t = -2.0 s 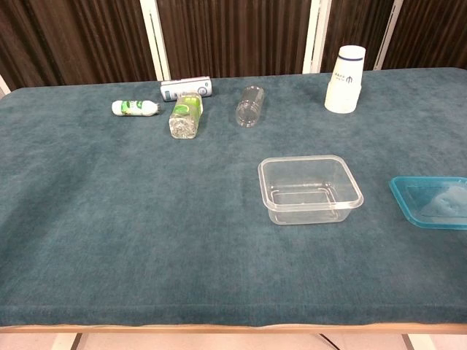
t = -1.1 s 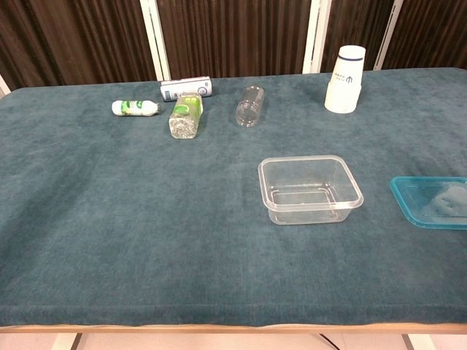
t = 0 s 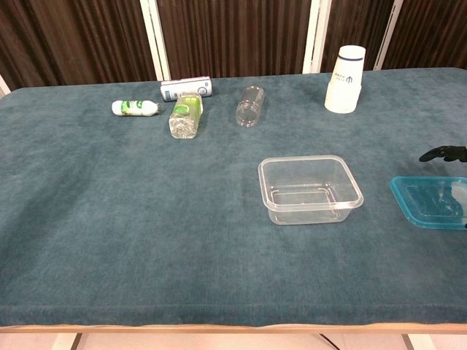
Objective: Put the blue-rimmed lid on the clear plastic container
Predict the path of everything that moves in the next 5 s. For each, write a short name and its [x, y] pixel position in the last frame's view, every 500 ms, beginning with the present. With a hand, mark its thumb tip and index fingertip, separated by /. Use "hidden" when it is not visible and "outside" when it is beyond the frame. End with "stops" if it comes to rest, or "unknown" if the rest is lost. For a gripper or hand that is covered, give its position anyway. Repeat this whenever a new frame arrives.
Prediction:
blue-rimmed plastic lid: [448, 203] [448, 203] [447, 203] [445, 195] [436, 164] [392, 157] [347, 163] [332, 167] [327, 173] [319, 175] [311, 173]
five-fingered robot hand: [466, 226]/[420, 160] [459, 227]/[414, 162] [456, 229]/[413, 164] [453, 221]/[415, 162] [448, 194]/[413, 139] [409, 190]/[366, 128] [362, 194]/[323, 133] [344, 197]/[309, 136] [338, 202]/[303, 143] [330, 204]/[296, 145] [321, 201]/[288, 140]

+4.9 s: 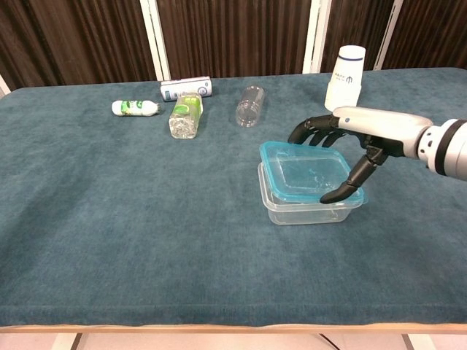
five-fingered robot hand: [321, 201]/[289, 141] [319, 203]/[285, 136] [321, 205]/[286, 135] [330, 211]/[290, 137] [368, 231]/[310, 154] [374, 245]/[312, 169] [367, 248]/[306, 171] [368, 250]/[307, 172] [371, 253]/[313, 172] [371, 253]/[314, 171] [391, 262]/[323, 176]

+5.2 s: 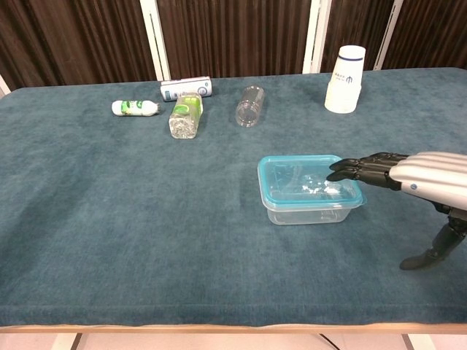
five-fingered robot hand: [401, 266]/[327, 179] [404, 276]/[328, 191] [402, 282]/[326, 196] [400, 282]/[326, 195] [398, 283]/[325, 195] [389, 271]/[320, 191] [348, 221]/[292, 173] [310, 192]/[263, 187] [300, 189]/[263, 201] [304, 190]/[268, 204] [310, 188]/[273, 202]

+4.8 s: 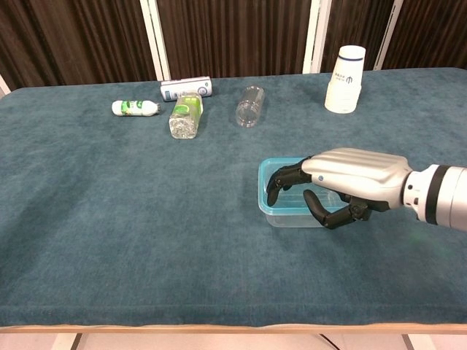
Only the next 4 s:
blue-rimmed plastic lid: [308, 184] [314, 183] [318, 183] [318, 183] [318, 182] [318, 183] [320, 183] [323, 185] [324, 187]
clear plastic container: [308, 193] [313, 192] [316, 191] [317, 191] [316, 190] [317, 191] [318, 192] [321, 194] [323, 195]
five-fingered robot hand: [306, 191]/[270, 205] [316, 184]/[278, 198] [309, 157]/[272, 170] [304, 156]/[270, 168] [305, 161]/[272, 173] [309, 165]/[274, 176] [312, 167]/[278, 178] [331, 139]/[287, 142] [416, 109]/[386, 105]

